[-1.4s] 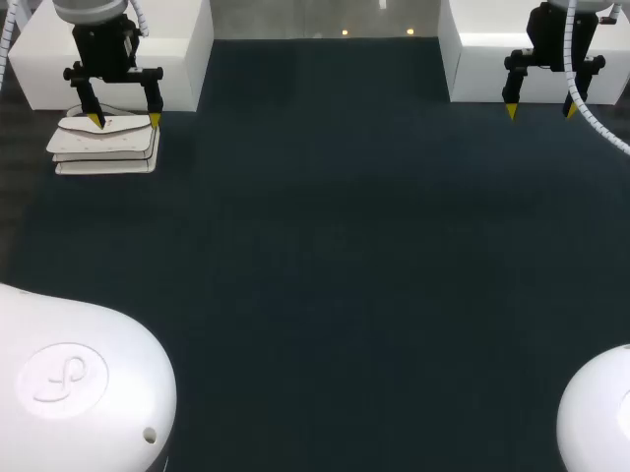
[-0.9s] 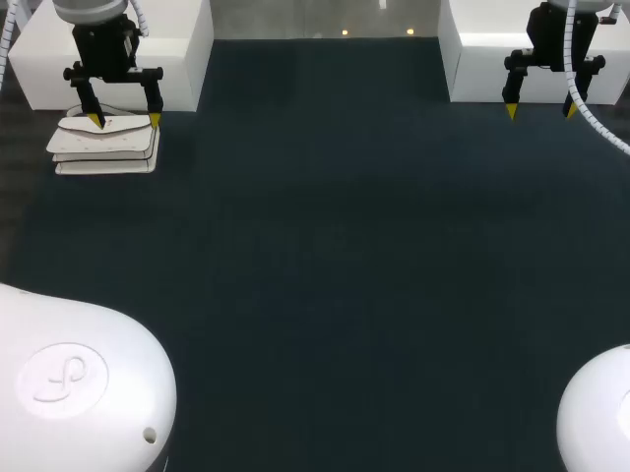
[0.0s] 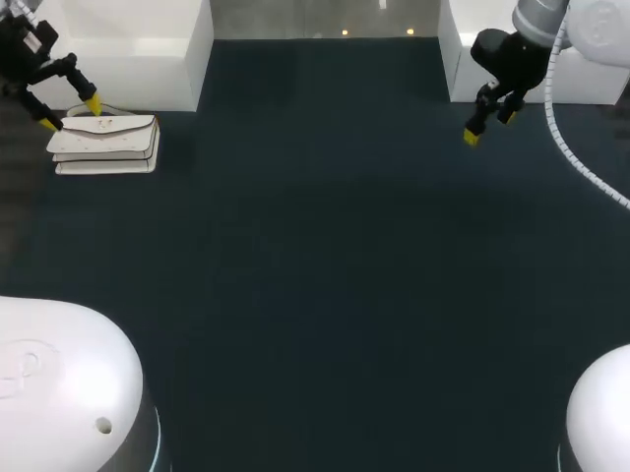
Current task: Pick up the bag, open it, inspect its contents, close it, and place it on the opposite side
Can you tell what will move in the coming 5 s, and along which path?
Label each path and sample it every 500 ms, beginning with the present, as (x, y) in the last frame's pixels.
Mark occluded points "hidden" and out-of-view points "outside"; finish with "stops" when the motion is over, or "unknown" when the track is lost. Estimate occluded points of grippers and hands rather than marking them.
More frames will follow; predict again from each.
white handbag: (104, 144) (104, 144) (104, 144) (104, 144) (104, 144) (104, 144) (104, 144) (104, 144) (106, 143) (119, 147) (141, 154)
robot's left gripper: (76, 114) (69, 120) (60, 119) (54, 126) (52, 127) (42, 129) (35, 135) (44, 135) (53, 137) (66, 139) (89, 141)
robot's right gripper: (491, 126) (461, 136) (453, 140) (442, 142) (421, 146) (414, 144) stops

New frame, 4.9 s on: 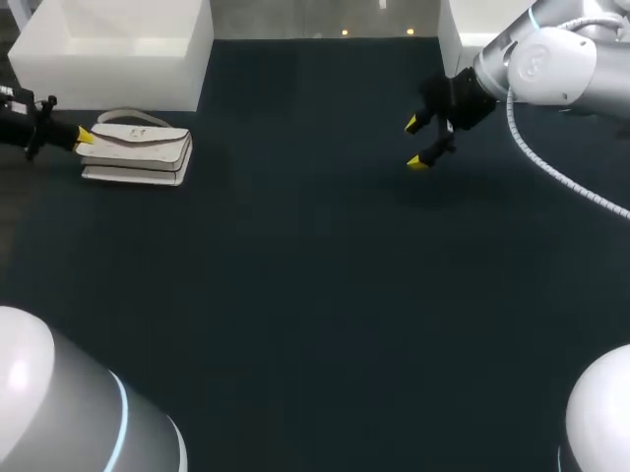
white handbag: (135, 152) (166, 160) (197, 169) (225, 175) (244, 172) (263, 170) (266, 170) (266, 170) (266, 170) (268, 170) (279, 169)
robot's left gripper: (85, 142) (106, 142) (144, 149) (178, 159) (193, 162) (215, 163) (219, 161) (209, 156) (216, 154) (223, 156) (235, 155)

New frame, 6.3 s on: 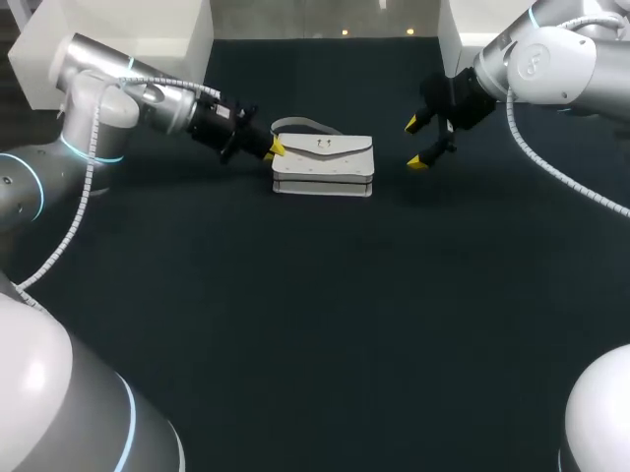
robot's left gripper: (277, 151) (273, 146) (252, 137) (231, 122) (231, 114) (224, 106) (225, 89) (227, 90) (237, 74) (241, 81) (246, 85)
robot's right gripper: (414, 144) (414, 144) (402, 137) (386, 123) (386, 113) (383, 114) (378, 118) (368, 131) (361, 139) (353, 147) (357, 162)

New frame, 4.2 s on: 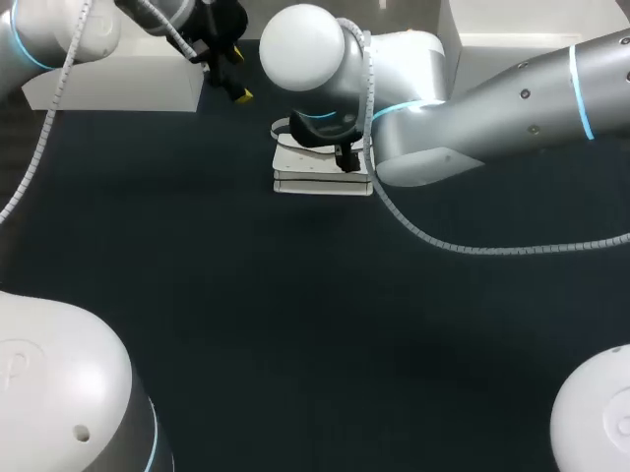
robot's left gripper: (241, 75) (238, 81) (252, 90) (255, 96) (255, 98) (259, 100) (260, 105) (275, 119) (287, 135) (291, 144) (293, 150)
robot's right gripper: (354, 138) (358, 155) (357, 162) (358, 165) (356, 164) (355, 166) stops

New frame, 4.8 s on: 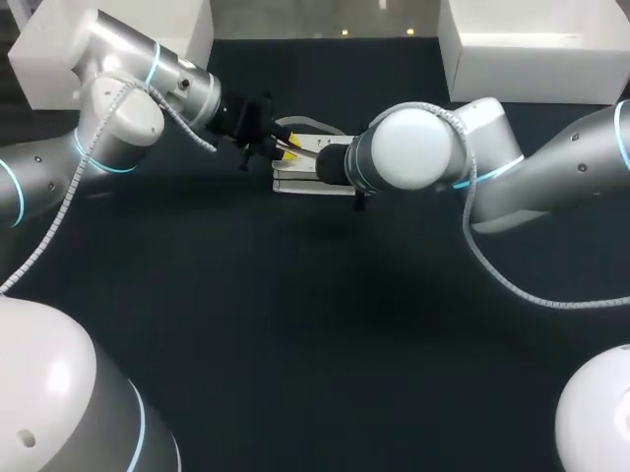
robot's left gripper: (293, 148) (296, 149) (299, 149) (302, 145) (306, 144) (303, 144) (307, 142) (309, 139) (304, 119) (300, 112) (302, 124)

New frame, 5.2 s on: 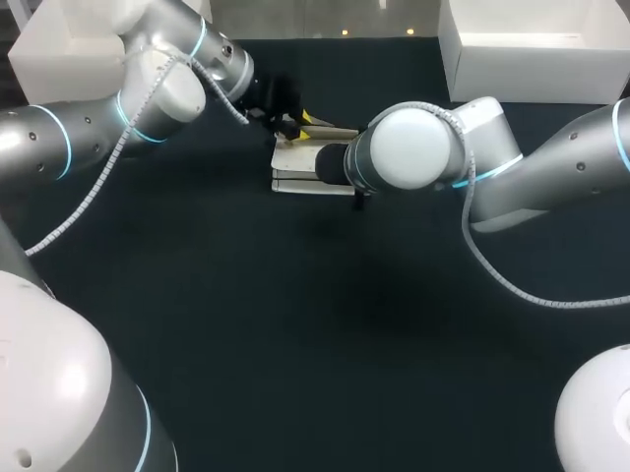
white handbag: (322, 157) (322, 156) (322, 151) (321, 147) (318, 142) (311, 138) (310, 137) (308, 132) stops
robot's left gripper: (304, 127) (308, 126) (309, 125) (308, 116) (305, 99) (296, 94) (293, 92) (290, 85) (290, 83) (292, 79) (294, 78)
robot's right gripper: (353, 169) (353, 169) (353, 169) (353, 162) (355, 145) (349, 123) (336, 104) (326, 105) (334, 102) (333, 111) (334, 119)

